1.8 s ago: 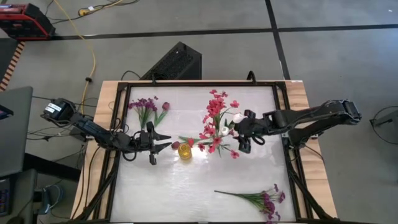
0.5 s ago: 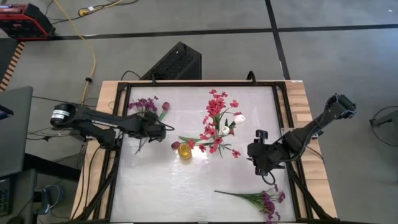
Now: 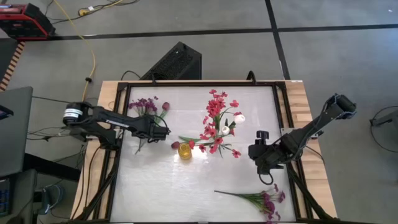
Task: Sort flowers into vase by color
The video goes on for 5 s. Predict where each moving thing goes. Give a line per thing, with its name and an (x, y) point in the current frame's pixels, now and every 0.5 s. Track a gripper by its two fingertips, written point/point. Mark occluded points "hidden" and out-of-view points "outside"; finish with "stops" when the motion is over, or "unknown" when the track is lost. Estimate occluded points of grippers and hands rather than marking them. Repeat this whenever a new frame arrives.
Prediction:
purple flower bunch: (143, 114) (143, 113) (148, 112) (160, 102) (174, 122) (172, 128) (176, 130) (180, 131) stops
robot's left gripper: (140, 127)/(146, 130) (137, 127)/(143, 130) (142, 127)/(142, 127) (160, 111)/(160, 111) (176, 133)/(176, 133) (181, 138)/(181, 138) (183, 137)/(183, 137) (186, 140)/(186, 140) (187, 141)/(187, 144) (178, 137)/(179, 143) (166, 152)/(166, 158)
robot's right gripper: (252, 158)/(252, 148) (252, 158)/(252, 148) (251, 160)/(251, 150) (250, 161)/(250, 151) (248, 161)/(248, 151) (247, 161)/(248, 151) (247, 161)/(247, 152) (247, 161)/(247, 152) (247, 163)/(247, 153) (248, 166)/(248, 156) (247, 167)/(247, 157)

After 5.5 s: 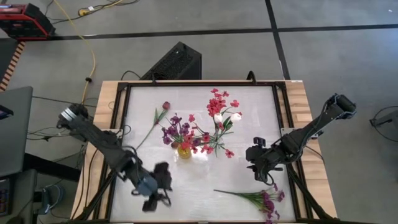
purple flower bunch: (259, 201) (259, 201) (259, 201) (259, 201) (259, 201) (248, 194) (232, 189) (223, 193) (223, 200) (223, 196) (224, 187)
robot's left gripper: (172, 191)/(171, 199) (206, 199)/(204, 206) (230, 197)/(228, 204) (241, 191)/(241, 198) (236, 188)/(236, 195) (234, 192)/(234, 193) (212, 188)/(212, 188) (201, 188)/(201, 192) (206, 187)/(205, 194) (204, 190)/(203, 194) (208, 181)/(208, 181)

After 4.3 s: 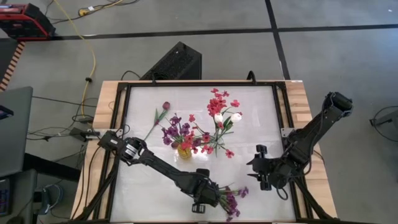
purple flower bunch: (223, 200) (223, 191) (216, 183) (190, 178) (162, 145) (170, 136) (180, 137) (182, 140) (182, 145) stops
robot's left gripper: (205, 190)/(204, 196) (206, 187)/(206, 187) (196, 174)/(196, 174) (181, 184)/(181, 184) (176, 146)/(176, 146) (182, 141)/(182, 141) (185, 142)/(185, 142) (186, 146)/(186, 147) (185, 145)/(185, 148) (175, 147)/(176, 153) (158, 136)/(162, 140)

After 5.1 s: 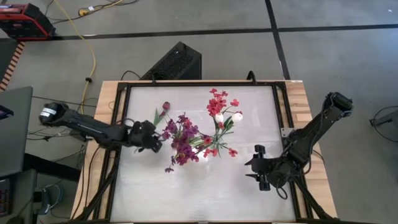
dark pink tulip: (155, 122) (155, 122) (156, 122) (157, 122) (155, 118) (157, 122) (158, 126) (154, 133) (155, 121) (143, 100) (141, 95)
robot's left gripper: (156, 133)/(160, 136) (154, 127)/(158, 130) (150, 125)/(155, 128) (155, 129)/(155, 129) (153, 118)/(153, 118) (157, 107)/(157, 107) (159, 130)/(159, 130) (159, 153)/(159, 153) (157, 144)/(157, 144) (147, 107)/(147, 107) (139, 104)/(139, 104)
robot's right gripper: (246, 175)/(245, 165) (246, 173)/(245, 163) (245, 171)/(245, 161) (241, 167)/(241, 157) (238, 164)/(238, 154) (240, 166)/(239, 156) (242, 171)/(241, 161) (242, 172)/(241, 161) (242, 172)/(241, 161) (242, 172)/(240, 161) (240, 178)/(239, 168)

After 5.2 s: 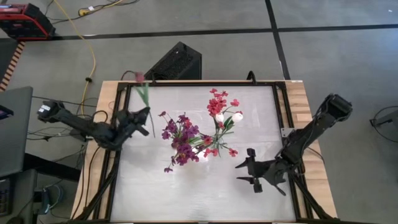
dark pink tulip: (144, 97) (146, 99) (148, 105) (152, 114) (155, 120) (158, 118) (162, 116) (164, 87) (155, 95) (154, 105) (146, 111)
robot's left gripper: (149, 107)/(149, 107) (143, 98)/(143, 98) (149, 117)/(149, 117) (151, 126)/(154, 127) (150, 128)/(155, 130) (152, 131)/(155, 132) (159, 126)/(159, 126) (172, 100)/(172, 100) (166, 111)/(166, 111) (164, 124)/(164, 124) (154, 128)/(154, 128)
robot's right gripper: (237, 178)/(236, 168) (237, 178)/(235, 168) (238, 180)/(236, 170) (242, 185)/(239, 175) (242, 186)/(239, 175) (242, 185)/(239, 175) (243, 186)/(240, 176) stops

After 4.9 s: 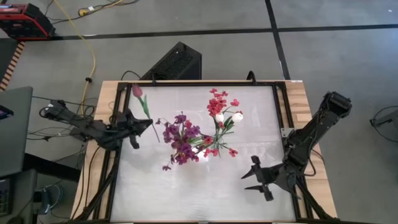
dark pink tulip: (144, 106) (153, 127) (155, 141) (154, 138) (162, 135) (168, 133) (172, 132) (173, 132) (171, 135) (168, 138) (166, 140)
robot's left gripper: (153, 121)/(153, 121) (162, 145)/(162, 145) (169, 149)/(169, 149) (168, 144)/(168, 144) (173, 141)/(173, 141) (176, 142)/(176, 142) (177, 142)/(177, 142) (177, 142)/(177, 142) (176, 142)/(177, 145) (171, 145)/(171, 151) (158, 144)/(159, 149)
robot's right gripper: (245, 189)/(242, 178) (241, 184)/(239, 174) (241, 184)/(239, 174) (241, 184)/(239, 174) (241, 184)/(239, 174) (241, 184)/(239, 174) (238, 175)/(236, 166) (232, 148)/(232, 140) (234, 139)/(235, 131) (232, 138)/(231, 129) (229, 137)/(229, 130)

